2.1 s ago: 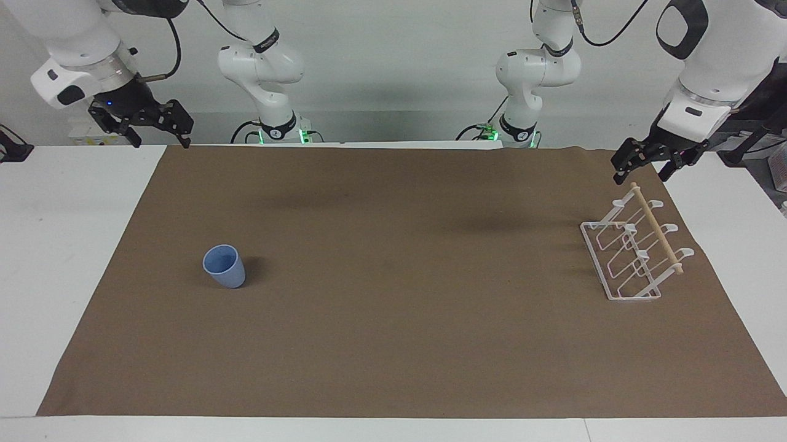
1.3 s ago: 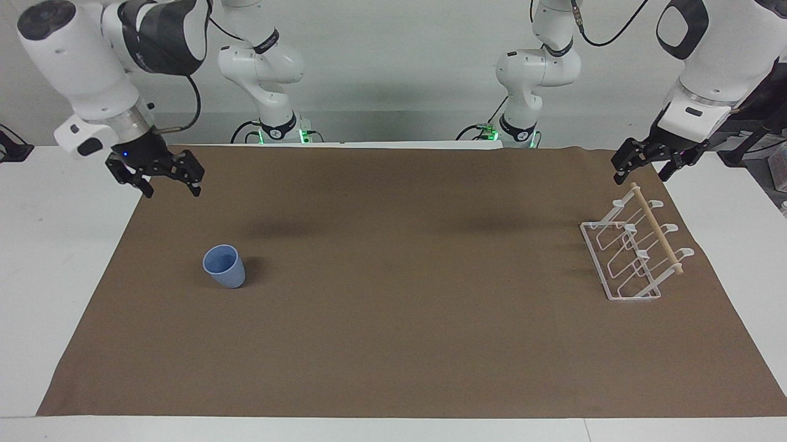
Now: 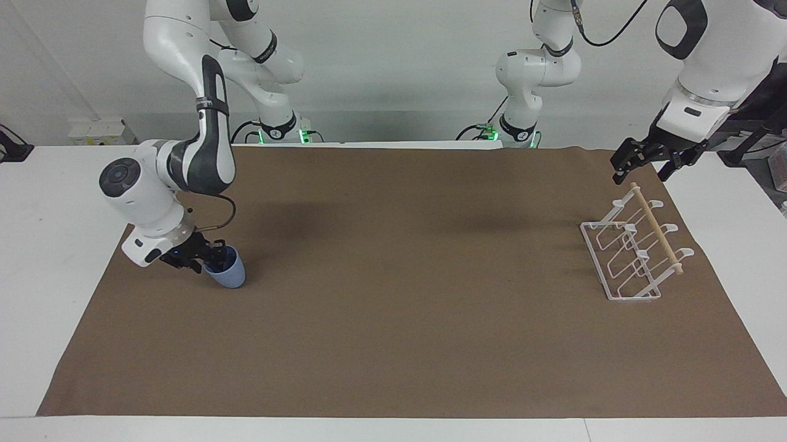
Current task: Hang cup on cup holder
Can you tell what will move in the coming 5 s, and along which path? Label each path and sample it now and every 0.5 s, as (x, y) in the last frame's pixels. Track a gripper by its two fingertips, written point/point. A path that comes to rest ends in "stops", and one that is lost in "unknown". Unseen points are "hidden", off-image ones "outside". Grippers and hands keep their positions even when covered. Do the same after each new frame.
blue plastic cup: (224, 266) (226, 262) (322, 232) (430, 203) (479, 186) stops
robot's left gripper: (619, 180)/(661, 177) (620, 180)/(662, 176) (623, 180)/(664, 175) (626, 176)/(666, 172) (600, 178)/(631, 167) (555, 191)/(562, 169) (516, 199)/(509, 171) (512, 205)/(500, 175) (501, 207)/(491, 176) (493, 207)/(484, 179) (490, 206)/(483, 182)
robot's right gripper: (200, 271)/(222, 268) (209, 268)/(211, 267) (302, 235)/(303, 234) (424, 209)/(425, 208) (472, 186)/(473, 186) stops

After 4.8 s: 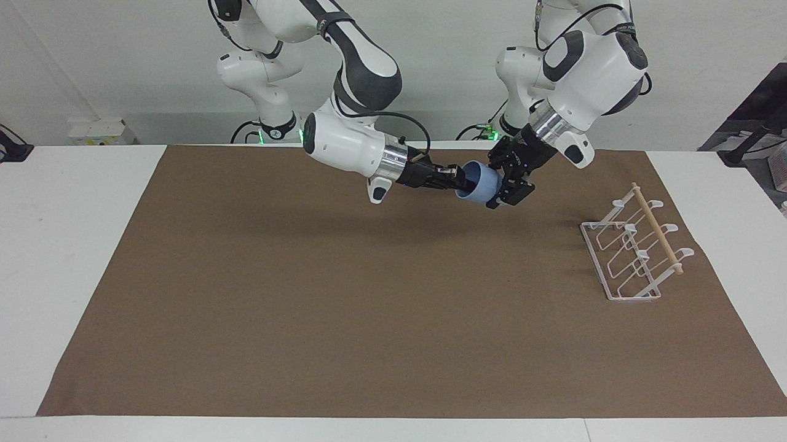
blue plastic cup: (484, 184) (485, 184) (493, 187) (546, 199) (608, 207) (663, 219) (679, 239) (672, 252) (673, 256) (670, 258) (666, 258)
robot's left gripper: (490, 206)/(483, 182) (492, 207)/(484, 182) (500, 209)/(492, 184) (558, 218)/(551, 194) (635, 218)/(632, 194) (664, 242)/(672, 213) (685, 259)/(698, 229) (665, 272)/(681, 244) (672, 274)/(687, 247) (669, 276)/(685, 250) (662, 275)/(676, 250)
robot's right gripper: (471, 188)/(473, 187) (467, 188)/(476, 186) (382, 197)/(410, 187) (263, 219)/(298, 216) (165, 174)/(210, 180) (135, 145)/(183, 150) (149, 147)/(196, 151) stops

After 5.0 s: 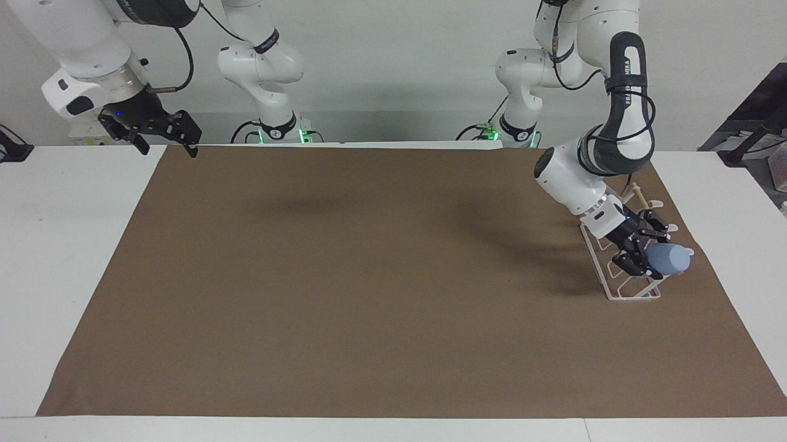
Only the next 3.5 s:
blue plastic cup: (665, 258) (639, 261) (628, 263) stops
robot's left gripper: (662, 275)/(676, 250) (657, 277)/(672, 247) (647, 270)/(658, 239) (622, 260)/(636, 231) (605, 221)/(634, 201) (615, 186)/(656, 180) (628, 167)/(671, 162) (620, 172)/(661, 168)

